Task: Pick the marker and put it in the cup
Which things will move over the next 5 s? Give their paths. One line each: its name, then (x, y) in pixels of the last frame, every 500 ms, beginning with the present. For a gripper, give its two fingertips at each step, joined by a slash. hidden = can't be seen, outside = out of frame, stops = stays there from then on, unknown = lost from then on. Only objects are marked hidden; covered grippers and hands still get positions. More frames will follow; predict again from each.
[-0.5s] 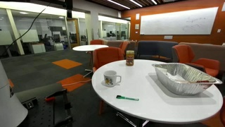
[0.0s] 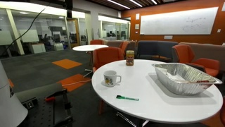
green marker: (128, 98) (128, 98) (128, 98) (128, 98) (128, 98) (128, 98) (128, 98) (128, 98) (129, 96) (132, 88) (128, 74)
gripper: (70, 18)/(69, 17) (71, 18)/(69, 17) (88, 34)/(89, 31) (105, 60)/(109, 56) (115, 77)/(119, 71) (121, 89)/(123, 81) (122, 98)/(123, 90) (124, 99)/(124, 92) (127, 97)/(128, 93) (131, 94)/(131, 93) (129, 72)/(129, 71)

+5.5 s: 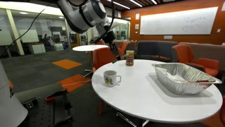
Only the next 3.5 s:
green marker: (120, 58) (114, 60) (109, 63) (110, 68) (111, 74) (112, 77) stops
gripper: (120, 59)/(120, 59) (111, 62)/(111, 62) (108, 64)/(109, 64) (111, 67)/(111, 66) (112, 69)/(113, 68) (111, 65)/(113, 63) (111, 65)/(111, 62) (113, 50)/(108, 48)

